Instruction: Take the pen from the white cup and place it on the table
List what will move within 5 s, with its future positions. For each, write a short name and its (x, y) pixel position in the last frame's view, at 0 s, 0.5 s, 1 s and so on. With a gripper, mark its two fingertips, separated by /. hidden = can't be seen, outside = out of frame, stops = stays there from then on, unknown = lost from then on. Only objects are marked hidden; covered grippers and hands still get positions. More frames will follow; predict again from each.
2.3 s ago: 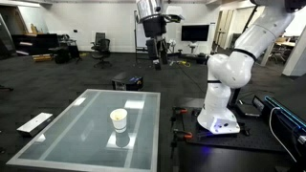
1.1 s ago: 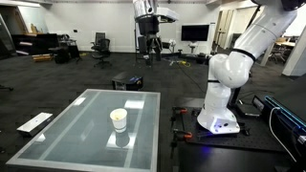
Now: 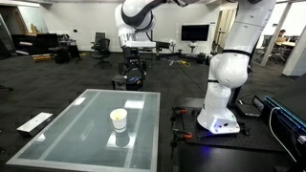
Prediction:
gripper: (142, 81)/(128, 84) (139, 91)/(124, 94) (138, 99)/(122, 103) (137, 100)/(121, 103) (134, 100)/(118, 103) (131, 103)/(114, 105) (126, 108)/(113, 110) (123, 111)/(115, 111) (124, 113)/(116, 114) (124, 115)/(117, 116) (122, 117)/(115, 117)

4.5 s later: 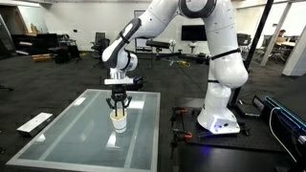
yellow pen: (118, 120) (118, 120) (117, 120) (117, 121) (116, 121) (116, 120) (116, 116) (116, 112) (116, 106) (115, 95) (120, 89)
gripper: (124, 115)/(117, 116) (122, 117)/(115, 118) (120, 118)/(113, 119) (118, 119)/(114, 120) (119, 120)/(114, 120) (117, 120)/(115, 121) (117, 117)/(115, 117) (118, 111)/(116, 111) (117, 104)/(115, 104) (115, 94)/(114, 94) (121, 90)/(119, 89)

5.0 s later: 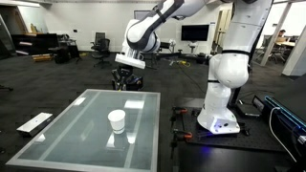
yellow pen: (120, 89) (120, 89) (119, 90) (116, 90) (117, 94) (119, 99) (119, 104) (115, 105) stops
gripper: (121, 90)/(119, 89) (121, 90)/(120, 89) (121, 90)/(119, 90) (118, 89)/(117, 89) (118, 93)/(117, 93) (120, 97)/(118, 97) (121, 99)/(115, 99) (121, 92)/(109, 92) (117, 85)/(103, 84) (119, 81)/(105, 79) unknown

